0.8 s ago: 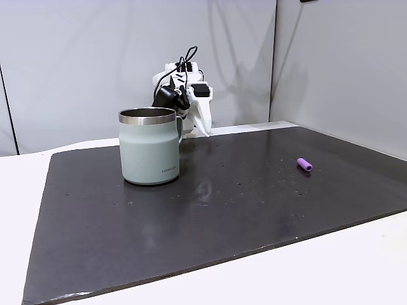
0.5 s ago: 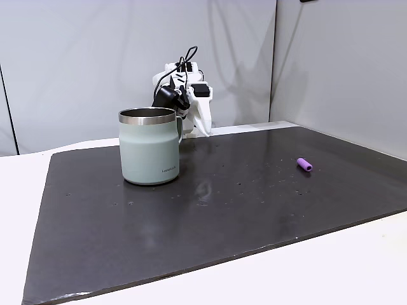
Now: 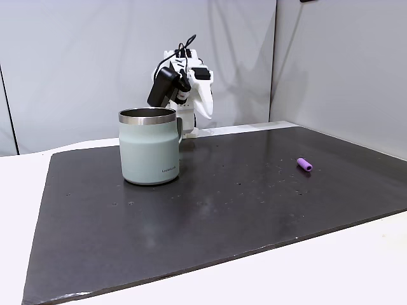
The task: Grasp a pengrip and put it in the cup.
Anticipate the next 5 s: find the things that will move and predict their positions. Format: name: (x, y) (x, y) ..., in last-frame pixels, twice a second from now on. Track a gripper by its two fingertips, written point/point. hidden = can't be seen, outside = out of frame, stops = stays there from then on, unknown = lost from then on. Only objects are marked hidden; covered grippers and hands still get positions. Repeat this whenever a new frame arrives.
purple pen grip: (305, 165) (305, 165) (305, 165) (305, 165) (305, 165) (305, 165) (305, 165) (305, 165) (301, 163) (290, 126) (238, 82)
white robot gripper: (209, 118)/(211, 116) (224, 104)/(231, 101) (239, 90)/(250, 85) (261, 113)/(287, 107) (282, 148)/(311, 142) (293, 165)/(321, 160) (296, 169)/(324, 164) (297, 169)/(319, 165) (295, 167)/(307, 164) (286, 129)/(294, 126) (234, 83)/(242, 82)

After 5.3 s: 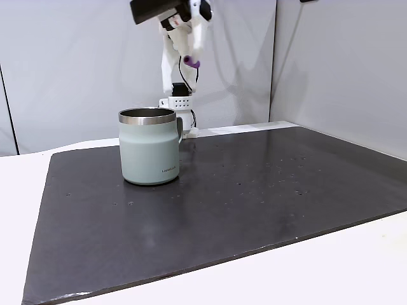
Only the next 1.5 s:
purple pen grip: (191, 62) (147, 71) (145, 81) hidden
white robot gripper: (188, 62)/(195, 62) (146, 70)/(149, 72) (144, 79)/(148, 81) (146, 82)/(165, 87)

